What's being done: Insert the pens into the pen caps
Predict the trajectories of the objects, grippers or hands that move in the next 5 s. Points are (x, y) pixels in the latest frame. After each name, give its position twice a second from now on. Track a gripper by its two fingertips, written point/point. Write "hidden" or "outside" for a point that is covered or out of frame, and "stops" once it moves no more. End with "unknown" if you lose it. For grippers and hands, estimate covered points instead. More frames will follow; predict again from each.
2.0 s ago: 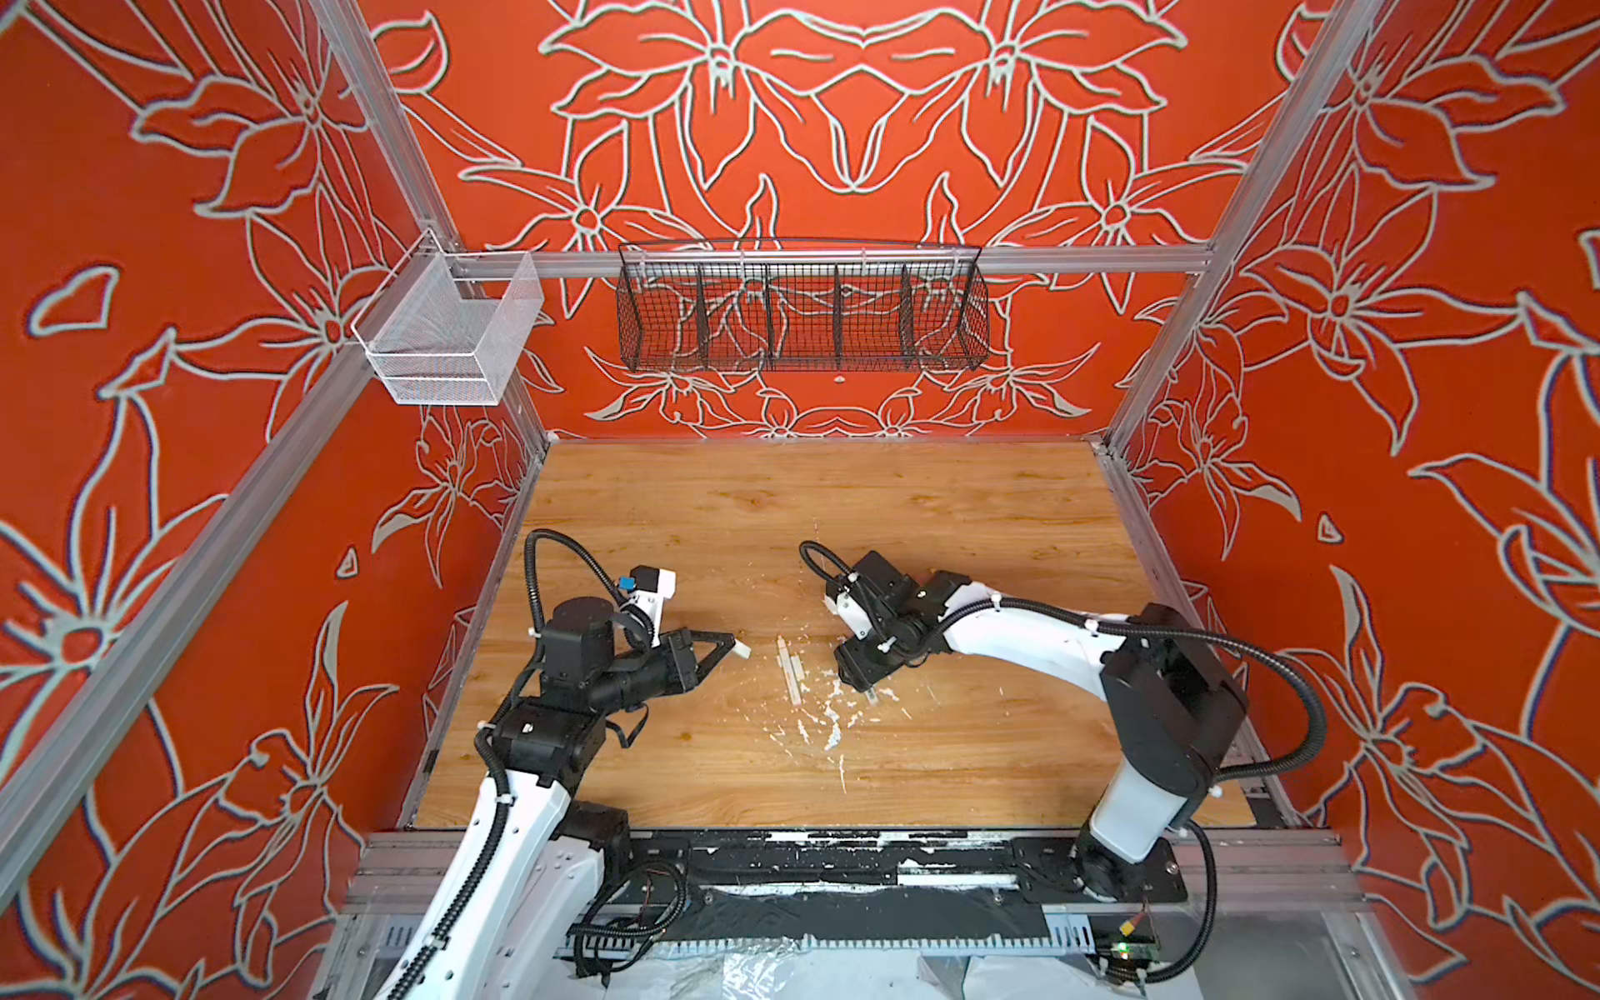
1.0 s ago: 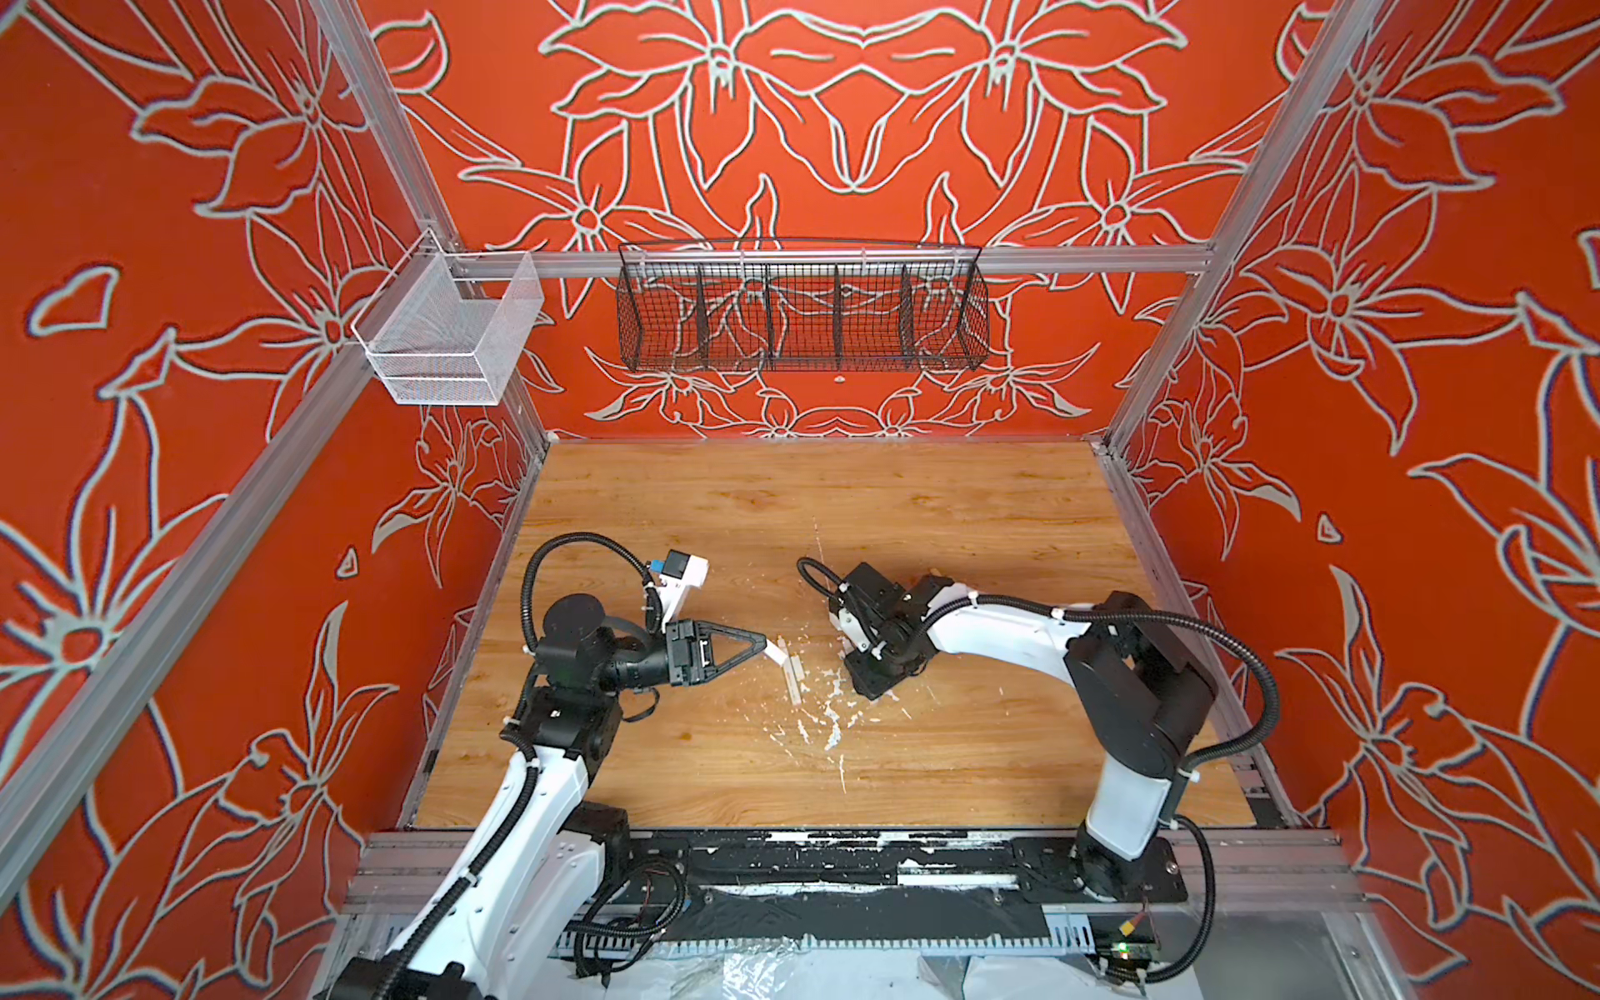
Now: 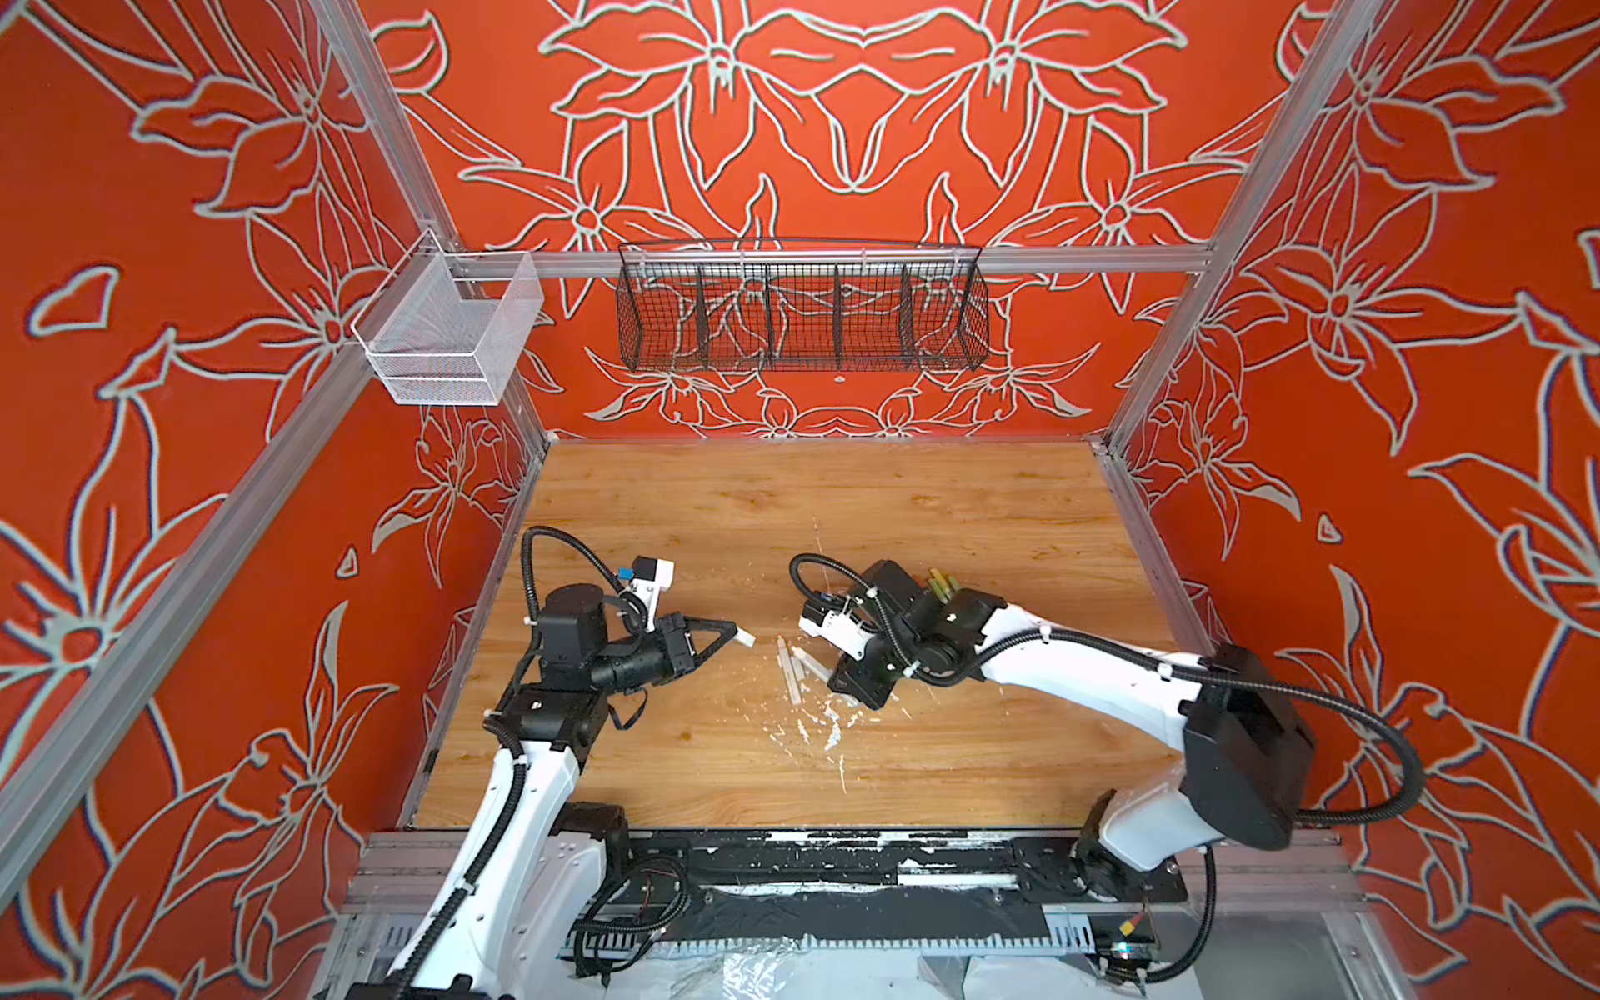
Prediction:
beige pen: (823, 670) (816, 678) (809, 676) (803, 673) (798, 671) (797, 670) (795, 668) (792, 665) stops
robot's right gripper: (833, 685)/(837, 679) (828, 692)/(831, 684) (821, 691)/(824, 684) (809, 685)/(812, 677) (809, 685)/(812, 677) (808, 686)/(811, 678) (806, 681)/(809, 673) (803, 682)/(806, 674) (801, 682)/(804, 674) (806, 675)/(810, 667) (794, 672)/(797, 664)

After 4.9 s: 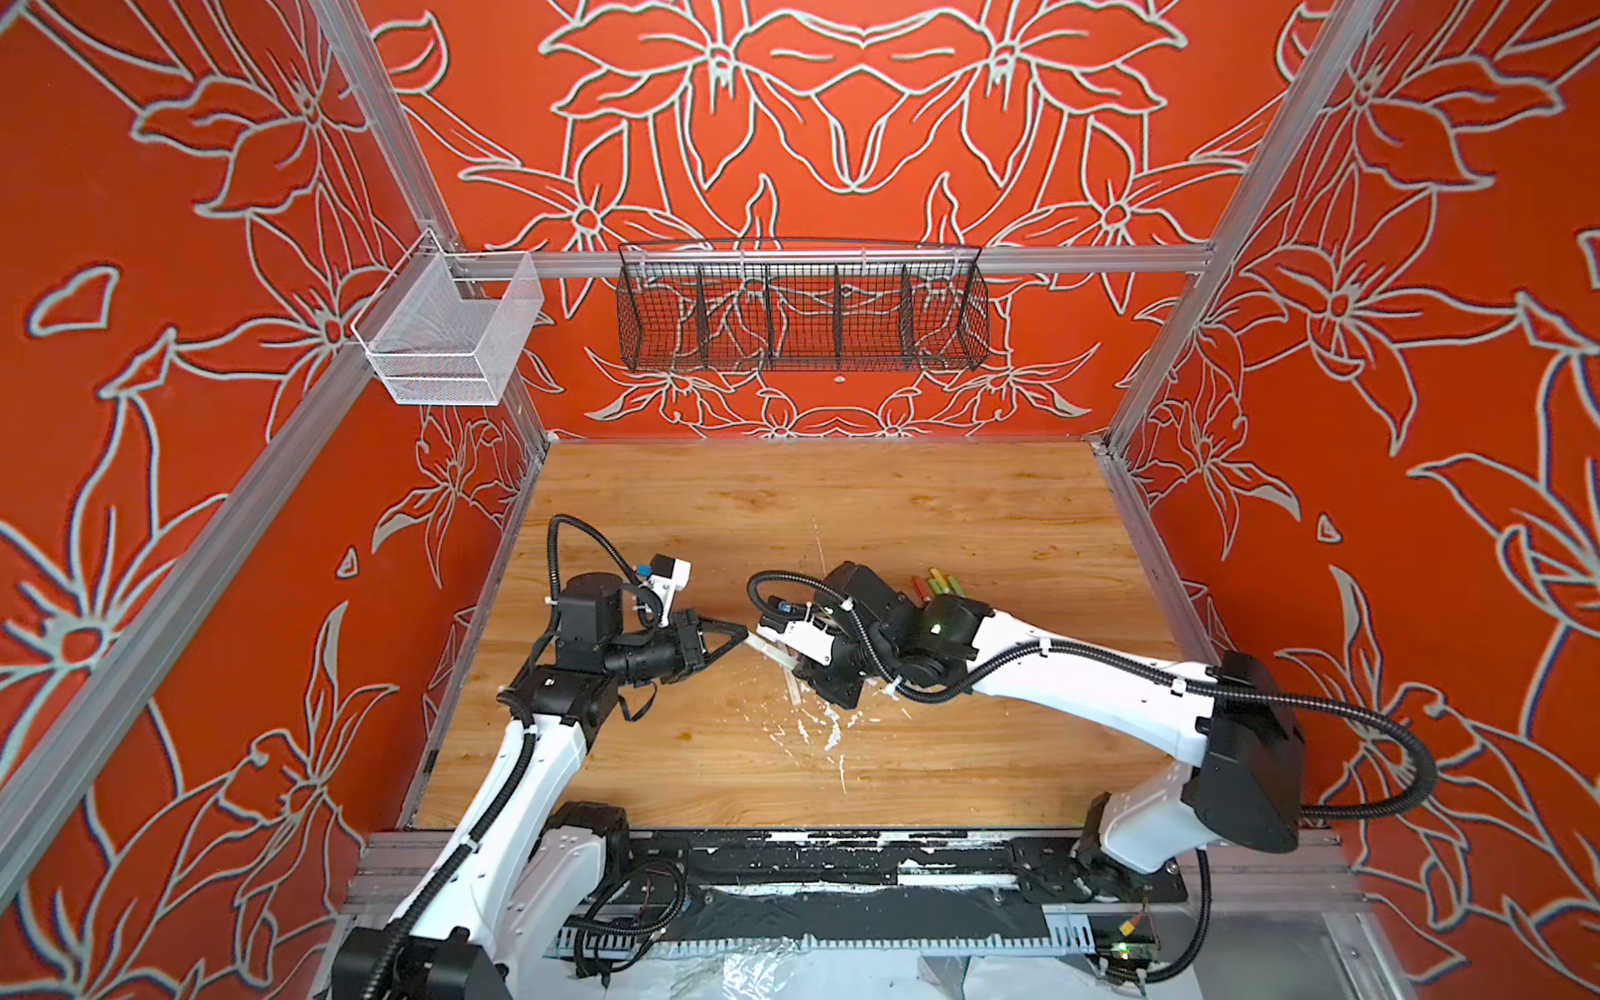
beige pen cap: (755, 640) (757, 640) (763, 632) (763, 645) (800, 605) hidden hidden hidden hidden hidden (903, 592)
beige pen: (785, 660) (785, 657) (790, 650) (788, 660) (823, 623) (911, 632) (937, 637) stops
robot's left gripper: (743, 634)/(744, 634) (746, 635)/(747, 634) (753, 628)/(755, 628) (746, 640)/(755, 635) (700, 637)/(735, 620) (698, 636)/(733, 619) (699, 639)/(734, 620) (698, 638)/(733, 620) (669, 636)/(711, 618) (644, 639)/(691, 618) (639, 640)/(687, 619)
robot's right gripper: (795, 674)/(798, 666) (795, 671)/(798, 663) (799, 662)/(802, 653) (788, 667)/(791, 658) (837, 643)/(841, 637) (919, 629)/(926, 626) (934, 630)/(949, 622) (888, 639)/(909, 626) (803, 688)/(823, 672) (781, 703)/(801, 688) (781, 688)/(788, 682)

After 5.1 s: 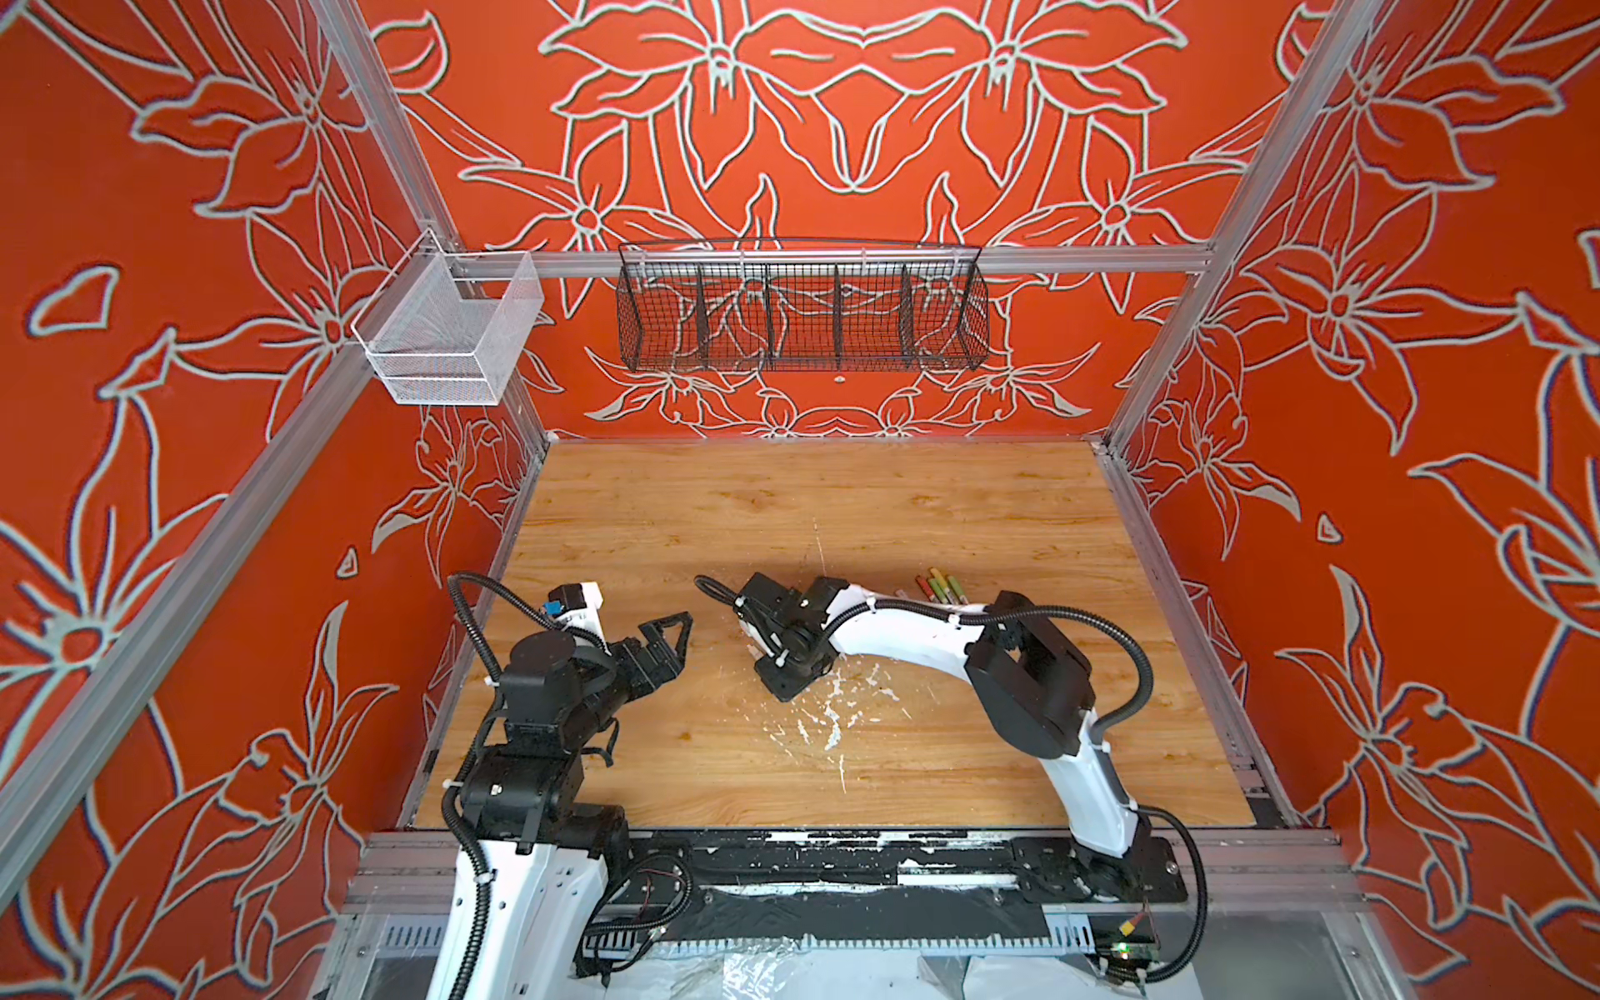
white pen: hidden (795, 670) (828, 667) (826, 673) (823, 686) (824, 671) (818, 665) (809, 670) (804, 669) stops
white pen cap: hidden hidden (800, 667) (800, 667) (800, 667) (795, 663) (786, 658) (777, 660) (772, 659) stops
robot's left gripper: (639, 640)/(686, 618) (639, 641)/(687, 618) (683, 651)/(722, 625) (698, 634)/(743, 609) (698, 631)/(744, 606) (713, 641)/(757, 617) (727, 651)/(764, 630) (736, 651)/(752, 643) (748, 654)/(753, 652) (755, 655)/(757, 655) (760, 656)/(762, 655)
robot's right gripper: (782, 688)/(788, 683) (810, 707)/(816, 702) (841, 699)/(847, 694) (836, 715)/(841, 709) (843, 726)/(848, 721) (847, 700)/(852, 696) (840, 694)/(845, 688) (834, 688)/(838, 682) stops

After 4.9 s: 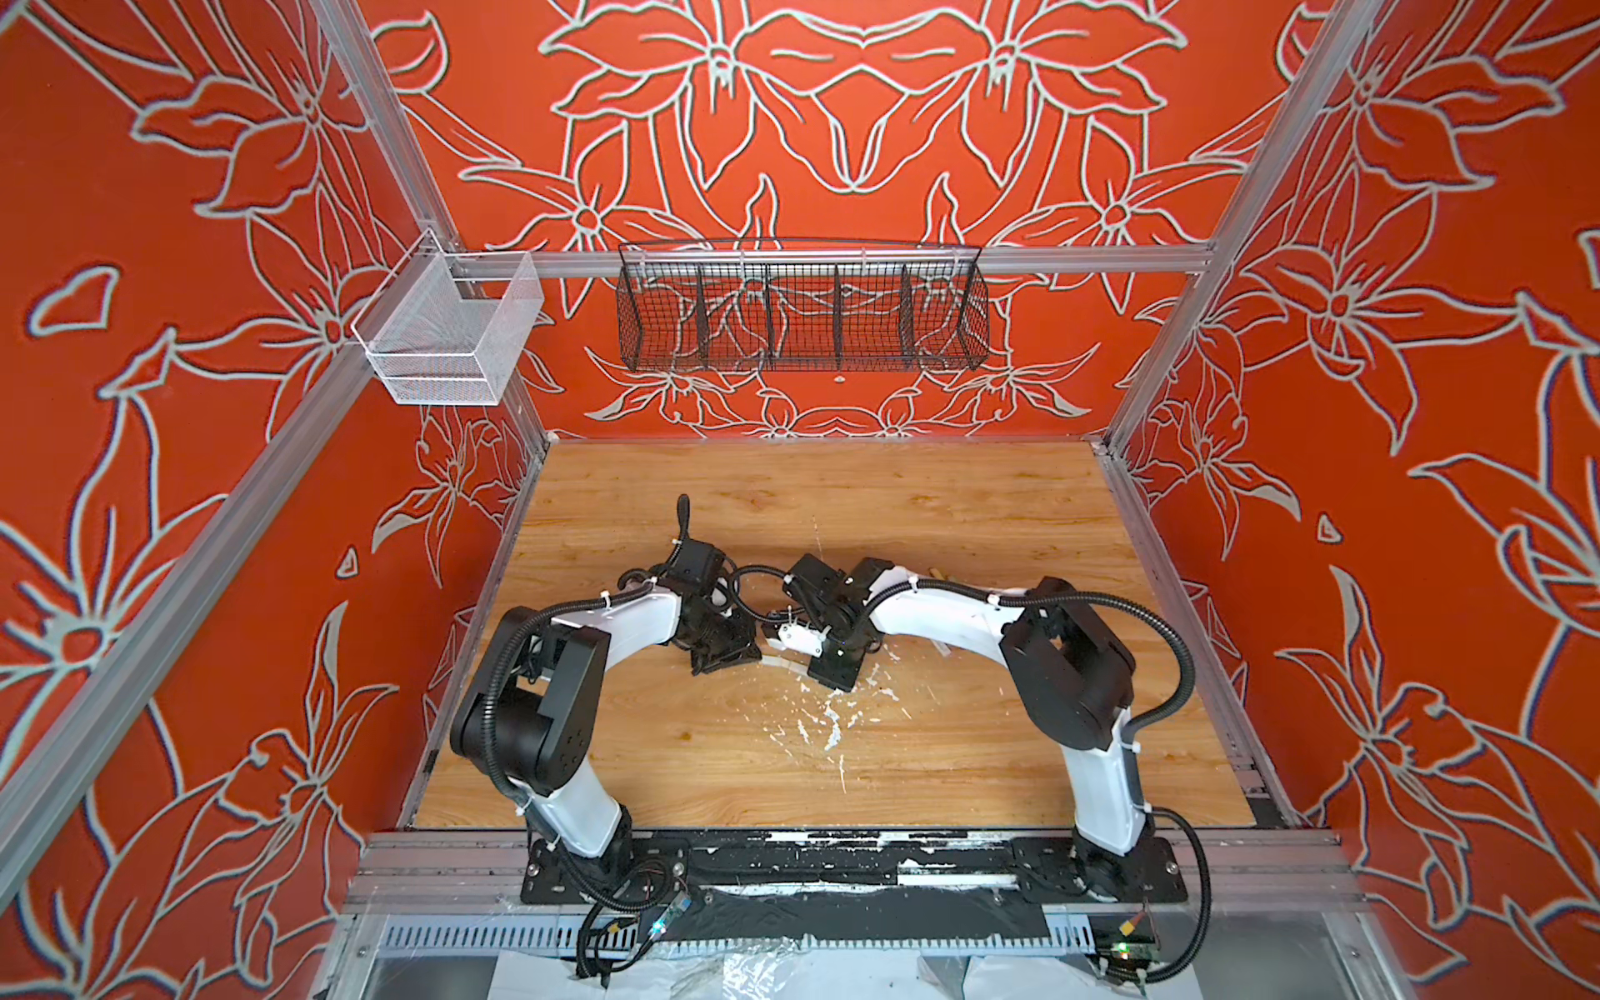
white pen: (795, 662) (791, 660) (790, 662) (782, 662) (778, 662) (777, 650) (770, 643) (760, 647) stops
robot's left gripper: (758, 656)/(760, 655) (762, 656)/(764, 655) (762, 655)/(764, 654) (734, 648)/(757, 636) (713, 646)/(743, 627) (716, 644)/(744, 626) (729, 621)/(747, 610) (737, 616)/(741, 614) (736, 617)/(739, 615) (725, 623)/(747, 612) (704, 612)/(724, 601)
robot's right gripper: (827, 684)/(830, 677) (825, 676)/(827, 669) (825, 676)/(827, 669) (813, 680)/(816, 673) (806, 683)/(809, 676) (799, 670)/(802, 663) (778, 657)/(782, 650) (760, 658)/(764, 651) (735, 647)/(743, 636) stops

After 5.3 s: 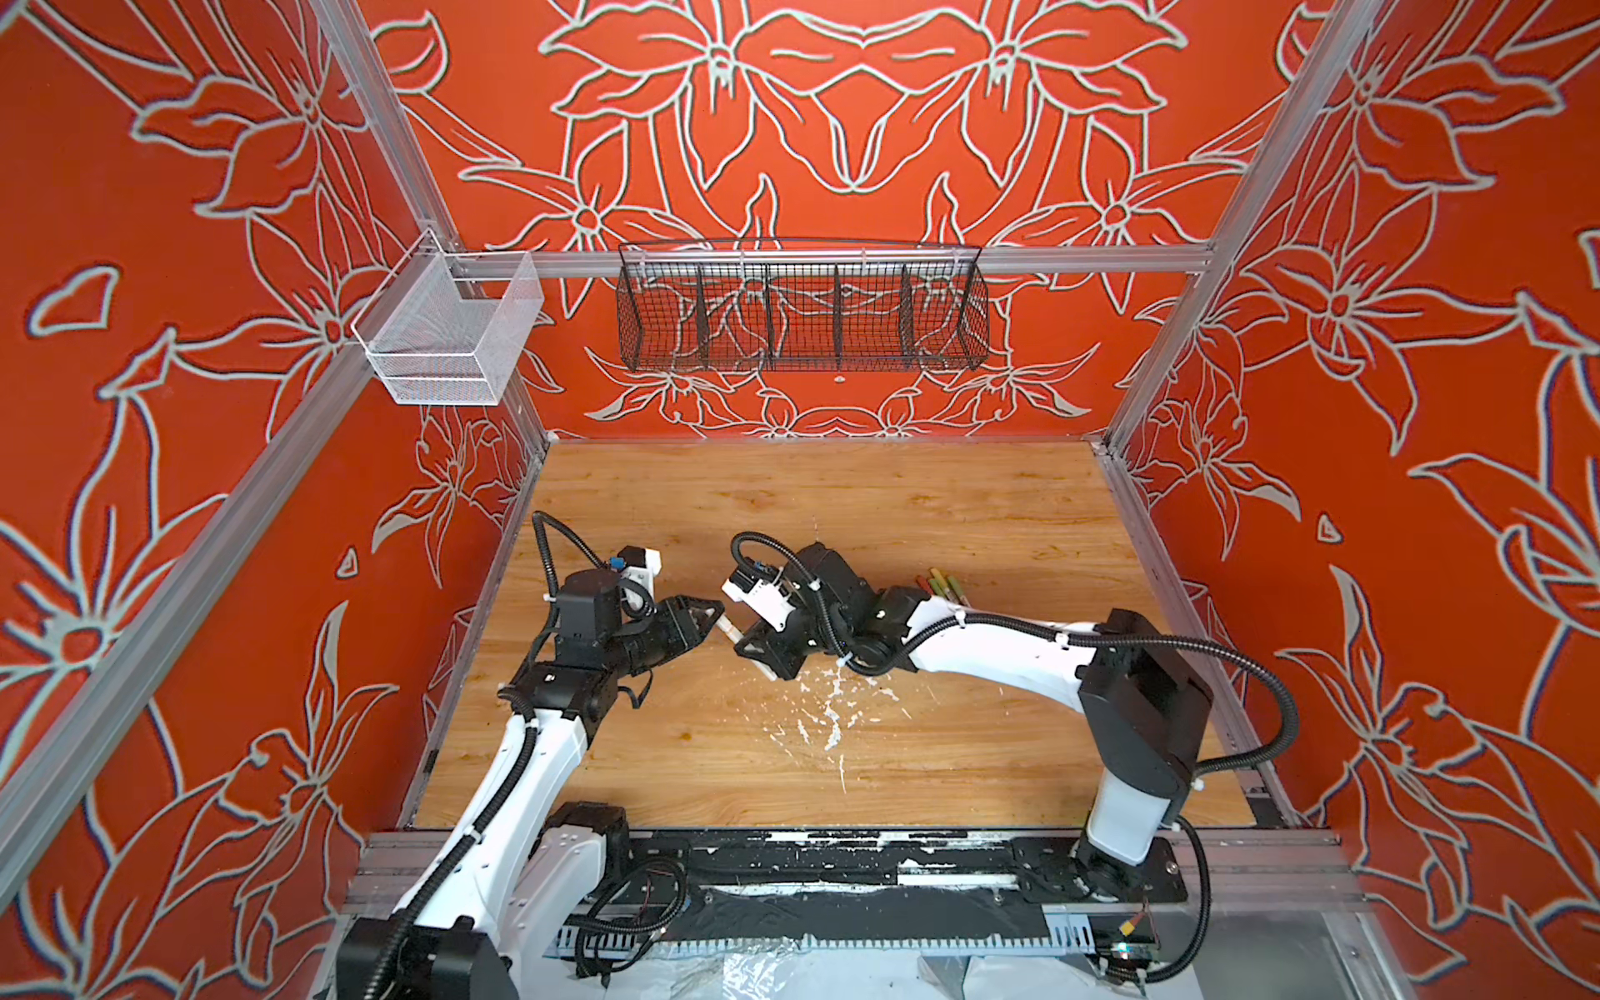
white pen: (745, 645) (748, 645) (750, 631) (758, 629) (775, 634) (796, 637) (822, 639) (850, 674) (878, 700) (894, 697) (894, 695)
white pen cap: hidden hidden hidden hidden hidden (723, 665) (765, 697) (775, 705) (777, 708) stops
robot's left gripper: (706, 615)/(720, 607) (722, 613)/(724, 612) (726, 605)/(728, 605) (741, 611)/(743, 610) (739, 623)/(750, 619) (681, 625)/(716, 599) (680, 641)/(716, 611) (729, 691)/(768, 664) (774, 684)/(812, 667) (782, 727)/(826, 718) (768, 708)/(815, 699)
robot's right gripper: (737, 651)/(740, 645) (742, 651)/(746, 645) (744, 636)/(748, 630) (756, 640)/(759, 634) (748, 641)/(752, 634) (790, 647)/(794, 640) (828, 641)/(832, 635) (837, 678)/(841, 673) (863, 707)/(868, 702) (880, 686)/(886, 681) (884, 691)/(890, 686)

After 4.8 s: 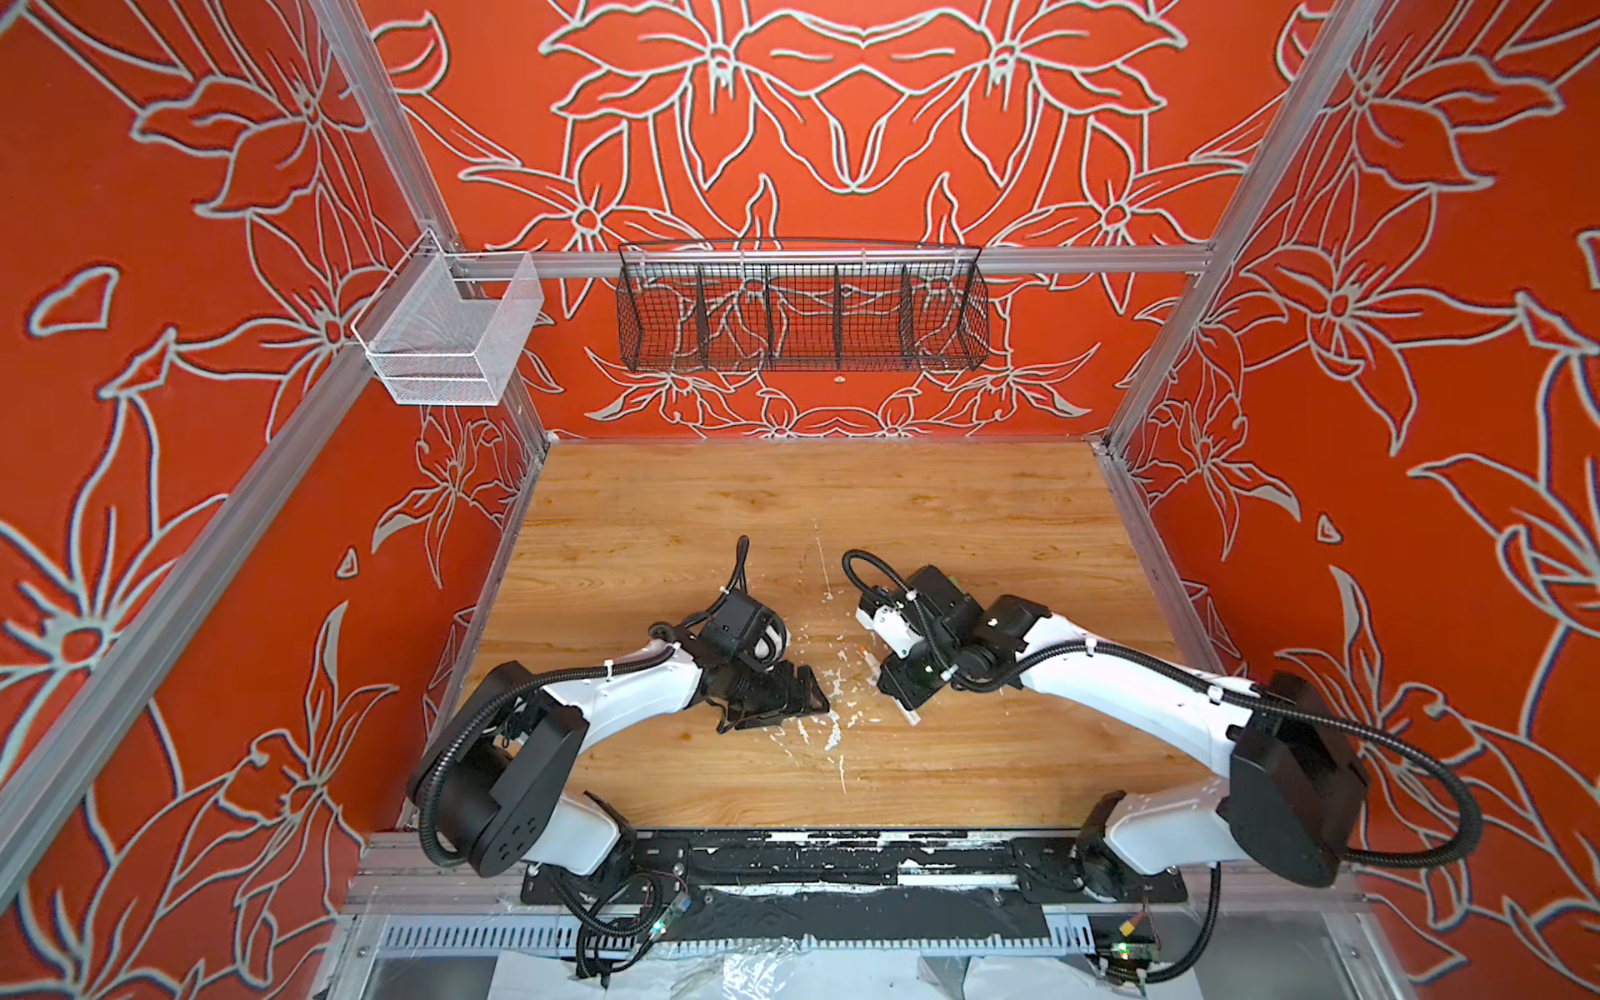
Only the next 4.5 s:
white pen: (895, 692) (892, 698) (892, 702) (901, 712) (894, 717) (851, 713) (807, 709) (787, 699) (785, 685) (785, 672)
white pen cap: (785, 717) (785, 710) (785, 710) (784, 710) (779, 703) (772, 668) (765, 634) (764, 617) stops
robot's left gripper: (780, 717)/(825, 707) (762, 704)/(806, 696) (773, 709)/(803, 701) (773, 708)/(793, 699) (775, 707)/(781, 705) (778, 676)/(784, 675) (755, 617)/(759, 617) (758, 604)/(761, 605) (744, 587)/(746, 587) (751, 589)/(752, 589)
robot's right gripper: (882, 686)/(888, 682) (880, 699)/(886, 695) (879, 703)/(884, 698) (892, 714)/(897, 708) (893, 719)/(898, 714) (877, 721)/(881, 717) (808, 701)/(811, 697) (775, 696)/(777, 692) (780, 687)/(781, 682) (778, 668)/(779, 662)

